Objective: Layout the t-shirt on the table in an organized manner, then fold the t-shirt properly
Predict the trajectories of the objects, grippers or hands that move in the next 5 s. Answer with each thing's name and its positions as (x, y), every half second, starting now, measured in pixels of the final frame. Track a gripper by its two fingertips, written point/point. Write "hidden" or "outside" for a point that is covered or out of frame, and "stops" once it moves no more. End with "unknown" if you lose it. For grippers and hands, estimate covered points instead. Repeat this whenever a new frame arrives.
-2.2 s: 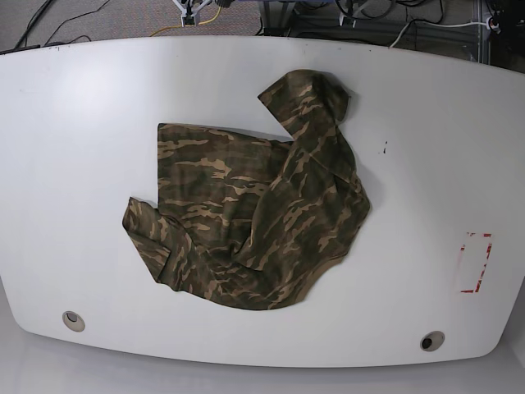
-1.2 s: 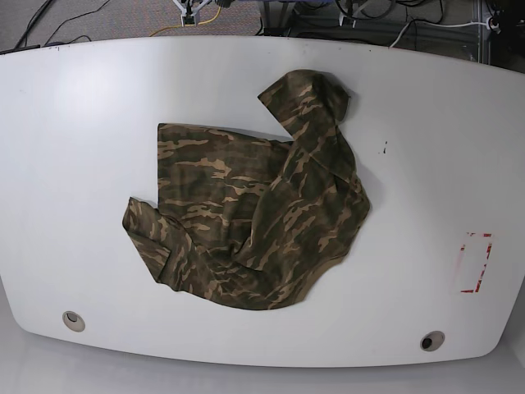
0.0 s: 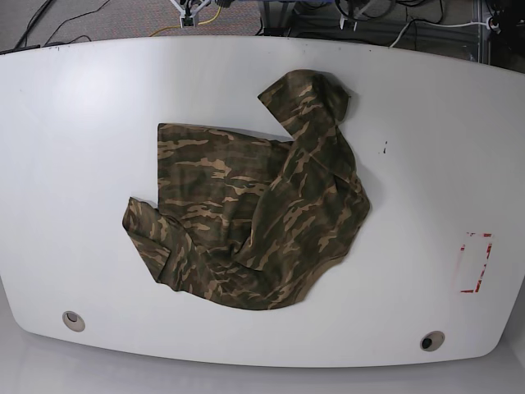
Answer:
robot's left gripper: (347, 7)/(337, 5) (355, 2)/(346, 2) (354, 1)/outside (362, 8)/(354, 8) (372, 2)/(363, 1) outside outside outside (416, 10)/(405, 7) (425, 36)/(413, 34) (437, 57)/(424, 55)
robot's right gripper: (205, 4)/(204, 4) (205, 4)/(204, 4) (206, 16)/(205, 16) (204, 14)/(204, 14) (197, 3)/(196, 3) outside outside outside outside (153, 24)/(152, 24) (139, 70)/(138, 70)

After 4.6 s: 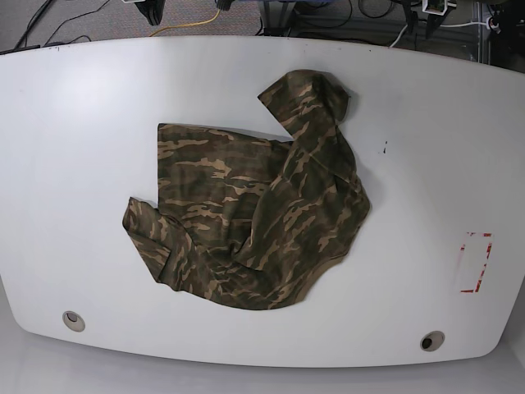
camouflage t-shirt: (255, 202) (255, 202) (255, 202) (255, 202) (255, 202) (255, 202) (255, 202) (244, 195) (217, 178) (223, 165) (226, 164)
robot's left gripper: (427, 42)/(414, 39) (437, 59)/(424, 57) (444, 88)/(411, 86) (441, 100)/(406, 99) (444, 100)/(408, 99) (444, 100)/(408, 99) (444, 100)/(408, 99) (444, 101)/(408, 100) (444, 104)/(408, 102) (415, 119)/(379, 116) (380, 137)/(344, 131)
robot's right gripper: (151, 28)/(150, 28) (139, 83)/(138, 83) (134, 162)/(113, 163) (145, 224)/(124, 227) (164, 210)/(132, 215) (181, 197)/(152, 202) (174, 204)/(168, 205) (159, 192)/(158, 192) (145, 139)/(144, 139) (178, 118)/(177, 118) (196, 120)/(187, 119)

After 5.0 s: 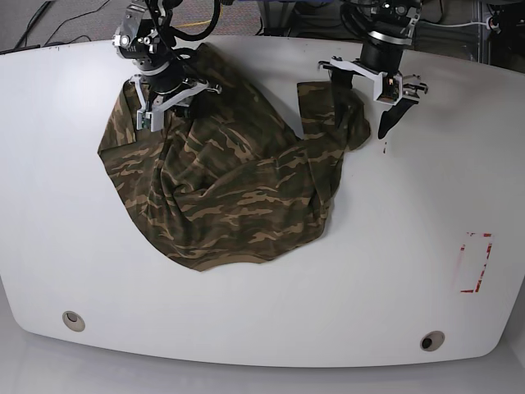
robot's left gripper: (380, 137)/(344, 131) (394, 129)/(361, 128) (406, 115)/(382, 120) (384, 110)/(362, 117) (370, 104)/(350, 111) (361, 101)/(341, 108) (347, 106)/(328, 113) (343, 106)/(342, 106) (346, 106)/(344, 106) (356, 113)/(355, 113) (370, 121)/(369, 122)
robot's right gripper: (196, 120)/(187, 119) (198, 136)/(163, 130) (188, 160)/(151, 155) (190, 158)/(153, 153) (190, 159)/(153, 154) (190, 159)/(153, 154) (189, 161)/(153, 156) (174, 209)/(136, 205) (154, 247)/(122, 240) (152, 249)/(123, 245) (159, 238)/(131, 235)

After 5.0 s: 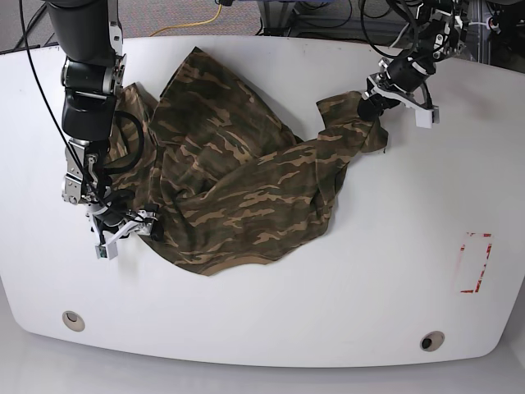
camouflage t-shirt: (227, 168) (234, 166) (241, 163) (248, 162) (256, 172) (281, 216) (309, 290) (334, 344) (350, 357) (352, 336) (340, 309)
robot's left gripper: (369, 121)/(368, 121) (395, 132)/(394, 133) (395, 132)/(394, 133) (408, 149)/(407, 150) (431, 202)/(429, 203) (470, 268)/(468, 269) outside outside outside outside outside
robot's right gripper: (159, 238)/(131, 234) (164, 234)/(145, 231) (189, 226)/(171, 227) (185, 227)/(183, 227) (183, 254)/(181, 255) (177, 306)/(175, 307) (159, 381)/(157, 381) outside outside outside outside

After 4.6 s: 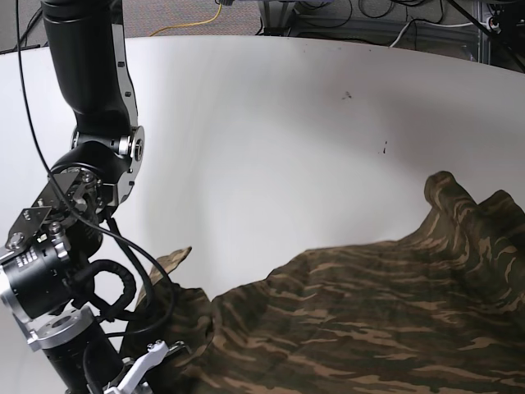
camouflage t-shirt: (353, 330) (336, 301) (319, 273) (304, 248) (297, 230) (295, 226) stops
robot's left gripper: outside outside outside (495, 365)/(494, 365) (492, 341)/(482, 348) (499, 338)/(477, 352) outside/(508, 313) (506, 222)/(487, 232) (488, 188)/(472, 200) (483, 180)/(469, 192) (471, 161)/(457, 174)
robot's right gripper: outside outside (116, 357)/(114, 357) (132, 320)/(131, 320) (133, 304)/(120, 305) (130, 312)/(86, 317) (128, 304)/(81, 312) (148, 278)/(106, 283) (132, 279)/(94, 276) (138, 265)/(101, 261) (129, 268)/(121, 268)

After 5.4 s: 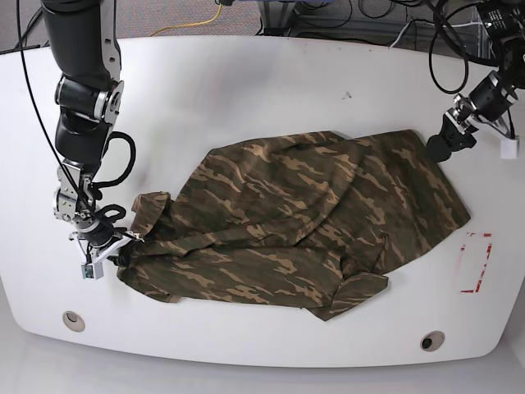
camouflage t-shirt: (294, 225) (294, 225) (294, 225) (294, 226) (294, 226) (287, 227) (292, 243) (309, 269) (303, 306) (282, 351) (283, 364)
robot's left gripper: (449, 151)/(436, 163) (428, 135)/(420, 152) (424, 134)/(415, 152) (405, 153)/(393, 169) (391, 163)/(390, 164) (386, 181)/(386, 181) (429, 218)/(428, 218) (472, 281)/(471, 281) outside outside outside
robot's right gripper: (125, 267)/(124, 267) (125, 267)/(124, 267) (125, 267)/(124, 267) (125, 267)/(125, 267) (125, 263)/(125, 263) (122, 273)/(121, 273) (112, 299)/(111, 299) (94, 338)/(93, 338) outside outside outside

